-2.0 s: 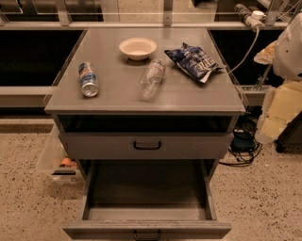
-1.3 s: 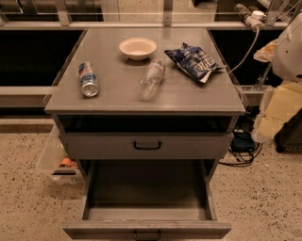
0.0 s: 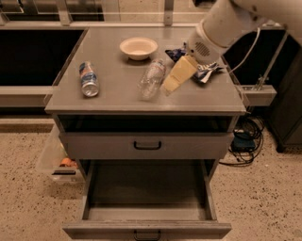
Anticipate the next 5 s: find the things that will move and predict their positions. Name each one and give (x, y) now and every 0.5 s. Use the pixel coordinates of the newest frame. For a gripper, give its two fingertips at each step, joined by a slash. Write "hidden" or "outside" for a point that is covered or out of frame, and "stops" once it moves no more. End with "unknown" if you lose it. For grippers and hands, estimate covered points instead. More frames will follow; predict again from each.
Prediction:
robot gripper with yellow fingers: (165, 93)/(187, 48) (148, 80)/(171, 41) (139, 75)/(163, 39) (133, 74)/(159, 39) (128, 73)/(155, 40) (120, 82)/(159, 50) (118, 84)/(162, 54) (113, 88)/(157, 60) (109, 91)/(152, 62) (111, 88)/(156, 59) (118, 78)/(167, 52)

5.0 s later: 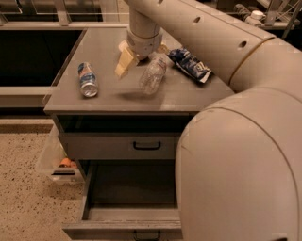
clear plastic water bottle: (153, 75) (155, 75) (155, 75) (155, 75) (155, 76) (155, 77) (154, 77) (155, 77) (155, 77) (163, 77) (170, 81)
robot gripper with yellow fingers: (118, 78)/(167, 52) (119, 79)/(168, 54) (122, 82)/(169, 58) (129, 83)/(176, 60) (130, 88)/(173, 68) (133, 89)/(167, 74) (141, 86)/(161, 72) (144, 85)/(161, 71) (144, 85)/(161, 71) (152, 86)/(171, 73) (158, 90)/(177, 77)

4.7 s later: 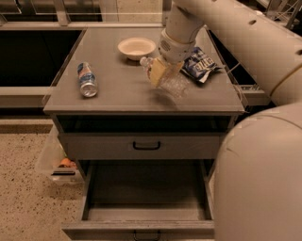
clear plastic water bottle: (166, 77) (172, 84) (171, 88) (167, 92) (172, 109) (181, 134) (188, 150) (190, 156) (187, 164) (185, 184) (181, 208)
robot gripper with yellow fingers: (155, 86)/(174, 74) (159, 91)/(179, 79) (158, 96)/(178, 83) (153, 99)/(173, 86) (157, 117)/(177, 104) (164, 142)/(184, 128) (172, 157)/(190, 143) (174, 161)/(191, 148) (171, 169)/(189, 156) (170, 189)/(187, 176) (167, 212)/(184, 200)

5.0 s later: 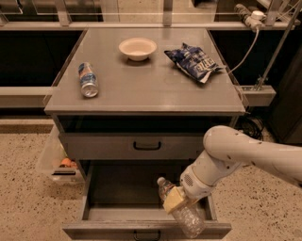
clear plastic water bottle: (181, 208) (176, 214) (173, 213) (173, 209) (176, 200) (177, 196) (176, 195) (175, 196) (176, 198) stops
robot gripper with yellow fingers: (167, 212)/(184, 200) (162, 217)/(180, 206) (160, 216)/(177, 206) (161, 211)/(178, 202) (164, 202)/(182, 194) (166, 198)/(183, 191) (165, 197)/(183, 191) (165, 197)/(182, 192) (167, 198)/(184, 193) (167, 198)/(184, 193) (166, 199)/(186, 197)

